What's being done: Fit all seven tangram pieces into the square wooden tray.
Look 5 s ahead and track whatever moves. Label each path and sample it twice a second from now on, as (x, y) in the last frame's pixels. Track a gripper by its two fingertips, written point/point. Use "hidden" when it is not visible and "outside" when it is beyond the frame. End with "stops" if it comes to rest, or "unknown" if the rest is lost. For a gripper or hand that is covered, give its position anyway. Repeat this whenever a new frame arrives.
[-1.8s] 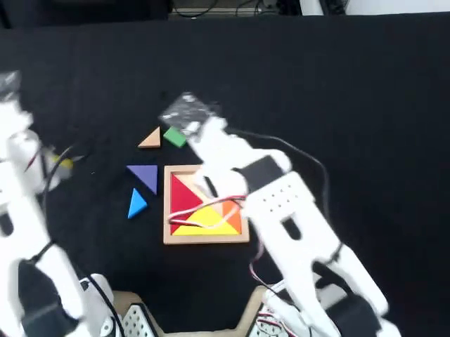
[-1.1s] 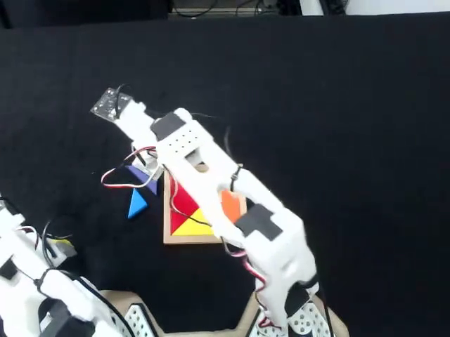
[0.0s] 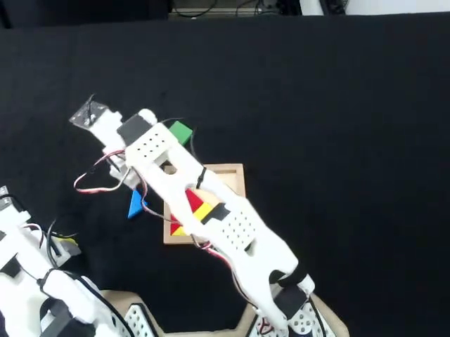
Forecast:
purple triangle: hidden hidden (146, 176) (146, 176) hidden hidden hidden (143, 173) (161, 165) (203, 168) (244, 170)
right gripper: (132, 187)/(156, 168) (133, 190)/(156, 171) (134, 193)/(156, 173) (134, 189)/(155, 171) (129, 191)/(147, 176) (129, 188)/(147, 174) (130, 185)/(146, 173) (133, 177)/(148, 165) (149, 168)/(166, 157) (190, 170)/(208, 159) (231, 174)/(248, 162)

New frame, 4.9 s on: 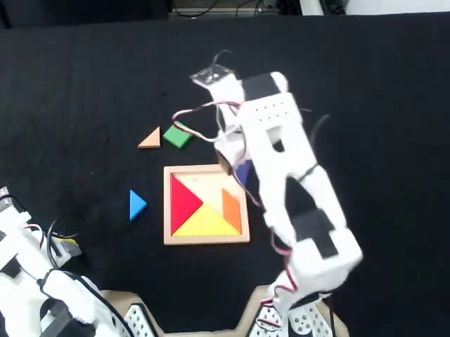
purple triangle: (245, 168) (239, 176) (235, 178) (232, 176) (231, 178) (230, 179) (229, 180) (229, 181) (229, 182) (228, 183) hidden
right gripper: (230, 172)/(249, 159) (233, 184)/(247, 171) (232, 188)/(244, 174) (229, 187)/(242, 173) (227, 188)/(240, 174) (225, 189)/(239, 175) (224, 190)/(238, 176) (224, 191)/(238, 177) (224, 191)/(238, 177) (220, 193)/(236, 177) (215, 203)/(232, 187)

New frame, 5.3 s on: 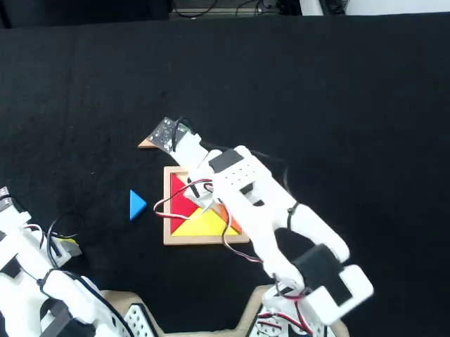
left gripper: (74, 256)/(79, 247) (74, 256)/(79, 247) (74, 256)/(79, 247) (74, 256)/(79, 247) (74, 256)/(79, 247) (74, 256)/(79, 247) (77, 235)/(82, 225) (109, 198)/(116, 187) (145, 178)/(155, 168) (121, 198)/(134, 193) (111, 126)/(120, 110)
right gripper: (213, 211)/(228, 197) (215, 208)/(229, 194) (219, 207)/(232, 193) (221, 213)/(234, 199) (220, 215)/(233, 201) (220, 219)/(234, 206) (227, 207)/(240, 195) (247, 190)/(261, 182) (269, 178)/(285, 174) stops

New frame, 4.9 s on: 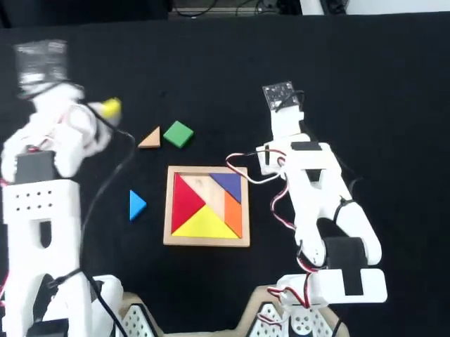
small tan triangle: (152, 140) (152, 140) (152, 140) (152, 140) (152, 140) (152, 139) (151, 138) (149, 140) (155, 130) (188, 153) (194, 180)
left gripper: (109, 123)/(117, 105) (120, 137)/(131, 129) (132, 149)/(145, 148) (142, 148)/(154, 148) (153, 148)/(163, 149) (155, 147)/(164, 145) (154, 145)/(162, 141) (153, 148)/(161, 143) (160, 137)/(169, 132) (192, 161)/(202, 157) (192, 192)/(202, 191)
right gripper: (271, 174)/(288, 171) (263, 181)/(279, 175) (255, 186)/(271, 178) (249, 181)/(264, 173) (242, 176)/(257, 168) (241, 175)/(256, 167) (241, 175)/(256, 167) (244, 174)/(259, 166) (259, 170)/(275, 164) (284, 171)/(300, 168) (307, 174)/(324, 174)

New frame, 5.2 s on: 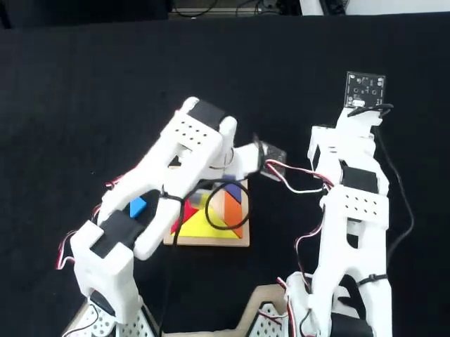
small tan triangle: (196, 191) (186, 166) (193, 206) (190, 210) (187, 214) (184, 218) (184, 218) (184, 218) (184, 218) hidden hidden
left gripper: (193, 204)/(202, 204) (198, 167)/(206, 157) (205, 209)/(213, 200) (195, 215)/(205, 210) (186, 221)/(196, 220) (176, 227)/(188, 230) (135, 181)/(149, 173) (92, 205)/(100, 193) (65, 218)/(70, 206) (60, 220)/(65, 208) (60, 220)/(65, 208)
right gripper: (316, 175)/(333, 177) (316, 175)/(333, 177) (316, 175)/(333, 177) (316, 176)/(333, 178) (316, 176)/(333, 178) (316, 177)/(333, 179) (307, 179)/(324, 179) (241, 208)/(254, 200) (202, 232)/(209, 220) (190, 235)/(198, 220) (184, 232)/(193, 215)

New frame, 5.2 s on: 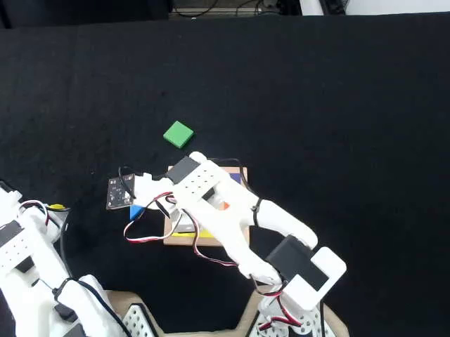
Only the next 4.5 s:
right gripper: (181, 231)/(191, 213) (177, 237)/(190, 213) (176, 244)/(187, 219) (176, 246)/(186, 223) (175, 245)/(184, 225) (174, 245)/(184, 226) (182, 229)/(192, 211) (194, 212)/(204, 195) (204, 212)/(213, 194) (213, 211)/(221, 193)

